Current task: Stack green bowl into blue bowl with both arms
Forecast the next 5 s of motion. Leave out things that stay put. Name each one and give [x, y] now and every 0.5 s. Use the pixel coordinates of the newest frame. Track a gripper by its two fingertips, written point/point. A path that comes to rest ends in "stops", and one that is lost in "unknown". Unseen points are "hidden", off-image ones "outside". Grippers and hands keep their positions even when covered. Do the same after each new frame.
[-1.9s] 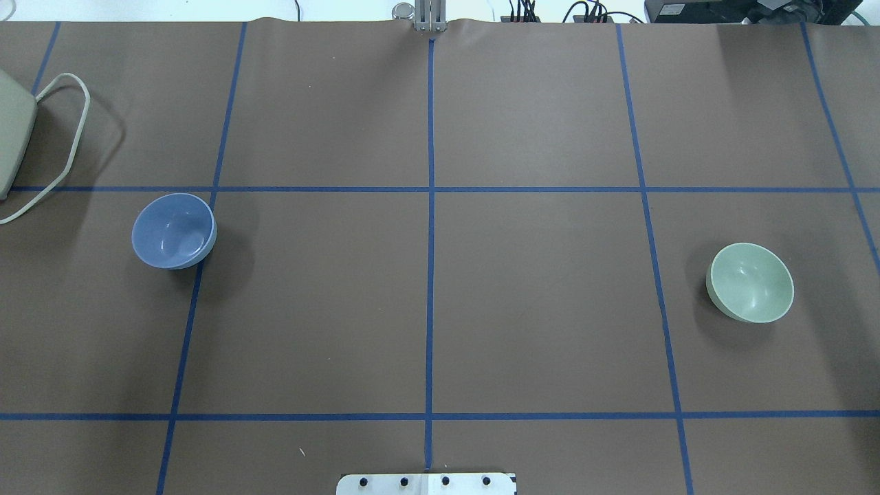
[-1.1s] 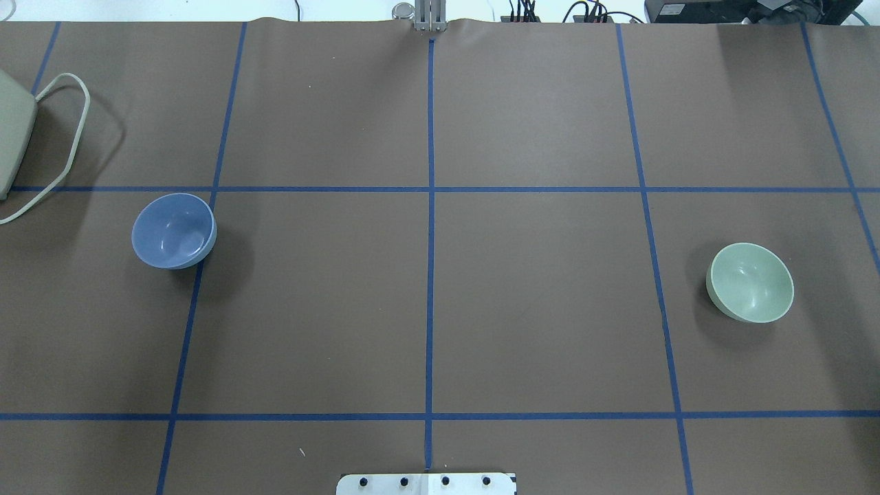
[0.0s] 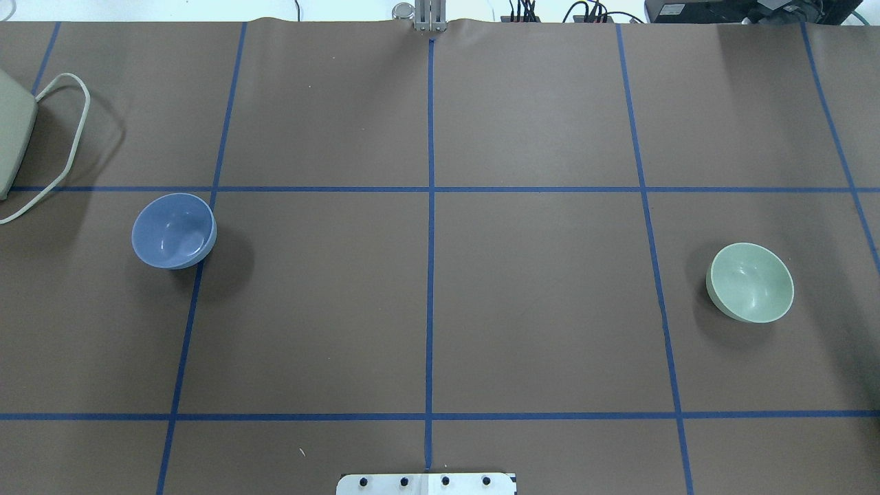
blue bowl: [175, 231] [175, 231] [175, 231] [175, 231] [180, 230] [236, 202] [319, 220] [405, 244] [430, 257] stops
robot's left gripper: outside outside/[42, 187] [74, 209]/[122, 220] [115, 221]/[143, 228] [146, 220]/[148, 221] [189, 196]/[190, 197] [335, 229]/[337, 229] [389, 248]/[391, 249] [393, 258]/[395, 259] [381, 248]/[402, 250] [271, 197]/[326, 211]
robot's right gripper: outside [860, 182]/outside [846, 185]/outside [846, 185]/outside [846, 185]/outside [846, 185]/outside [845, 185]/outside [845, 185]/outside [845, 185]/outside [844, 185]/outside [827, 194]/[877, 188]

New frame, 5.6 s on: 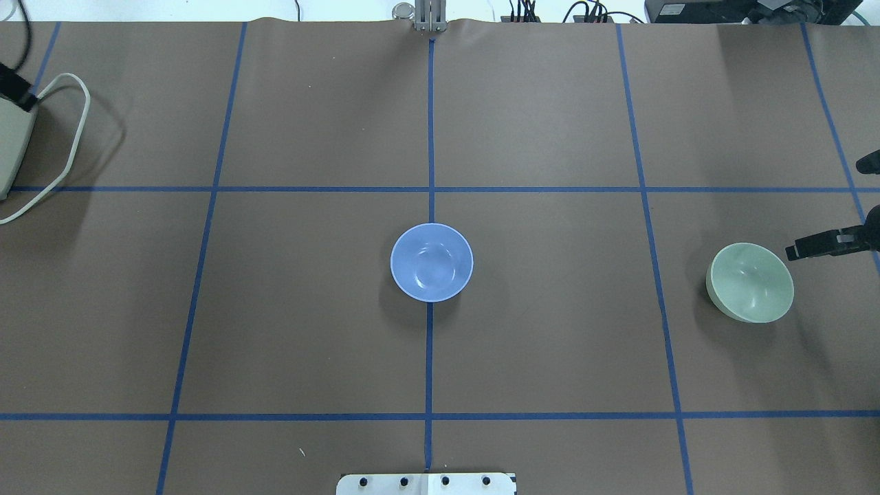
green bowl: [749, 283] [749, 283] [749, 283] [743, 283] [723, 266] [633, 225] [533, 221] [430, 239] [428, 245] [430, 251] [431, 254]
robot's left gripper: outside/[23, 104] outside outside outside outside outside outside stops
robot's right gripper: [781, 254]/[828, 248] [769, 287]/[817, 277] [766, 286]/[789, 281] [761, 277]/[766, 276] [746, 262]/[748, 262] [670, 219]/[672, 219] [540, 228]/[543, 229] [469, 250]/[472, 251] [464, 258]/[467, 258] [465, 262]/[468, 262] [463, 266]/[467, 267]

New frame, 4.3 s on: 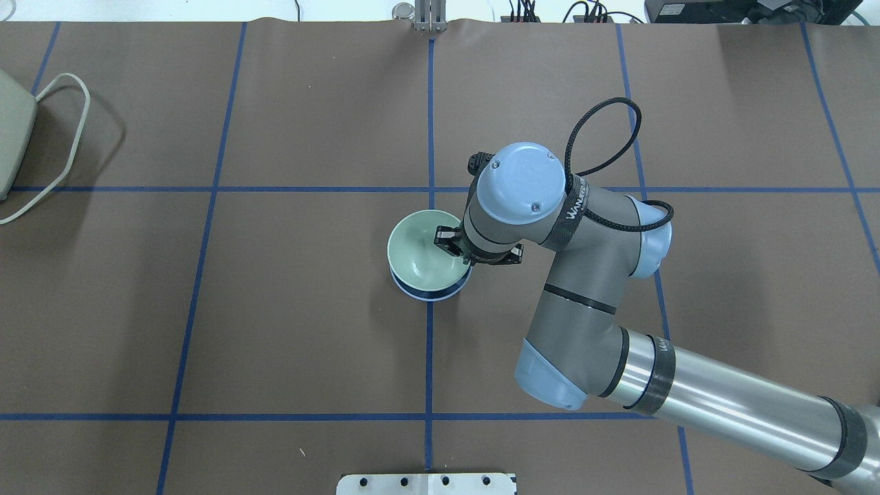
robot's right gripper: [465, 260]/[467, 261] [465, 263]/[467, 264] [459, 267]/[469, 269] [457, 225]/[505, 237] [573, 141]/[626, 149] [751, 135]/[805, 133] outside outside stops

